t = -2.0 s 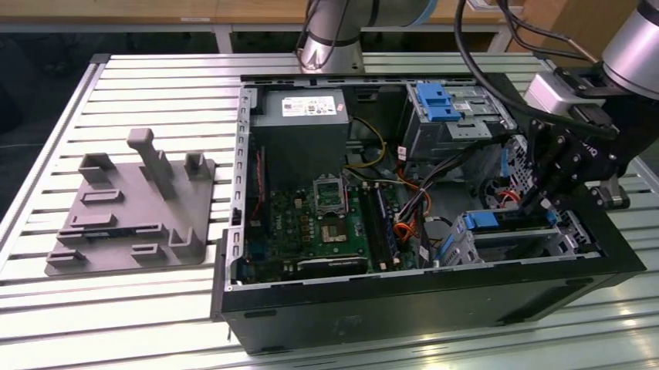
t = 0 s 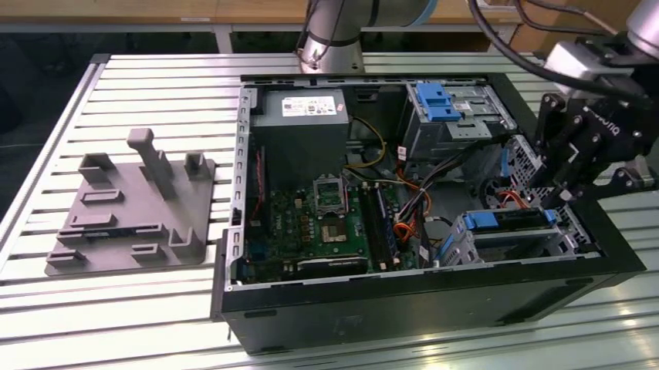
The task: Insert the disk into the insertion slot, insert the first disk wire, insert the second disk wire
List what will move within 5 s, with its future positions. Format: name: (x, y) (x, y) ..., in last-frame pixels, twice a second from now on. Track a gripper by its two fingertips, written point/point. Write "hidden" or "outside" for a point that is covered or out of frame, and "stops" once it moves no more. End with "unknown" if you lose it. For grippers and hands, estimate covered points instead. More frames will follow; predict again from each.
gripper: (534, 190)/(547, 209) (544, 179)/(558, 197) (545, 178)/(559, 197) (545, 178)/(559, 197) (545, 178)/(559, 197) (543, 176)/(558, 195) (538, 169)/(552, 186) (529, 160)/(543, 175) (530, 160)/(545, 174) (523, 152)/(537, 164) (516, 150)/(529, 161)

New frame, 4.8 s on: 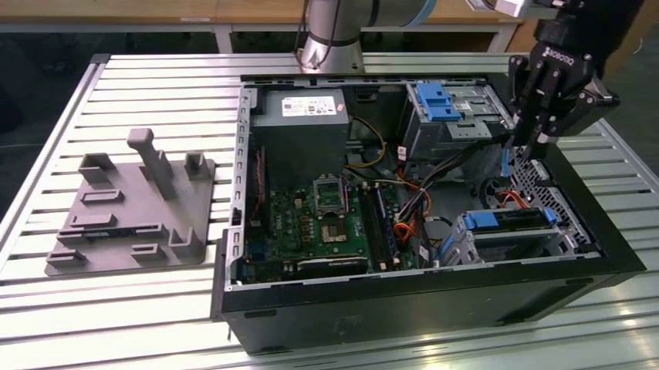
gripper: (517, 148)/(530, 159) (515, 152)/(529, 163) (512, 158)/(527, 168) (506, 163)/(520, 173) (503, 168)/(517, 178) (500, 173)/(514, 182) (498, 175)/(512, 184) (497, 176)/(511, 185) (494, 178)/(507, 187) stops

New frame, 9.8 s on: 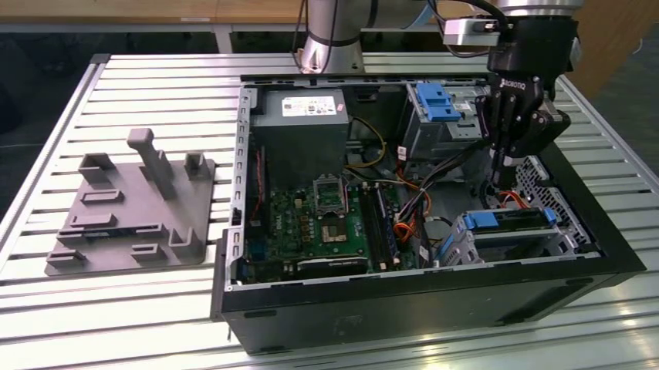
gripper: (498, 184)/(500, 185) (499, 184)/(501, 185) (499, 184)/(501, 186) (495, 182)/(497, 183) (491, 179)/(493, 181) stops

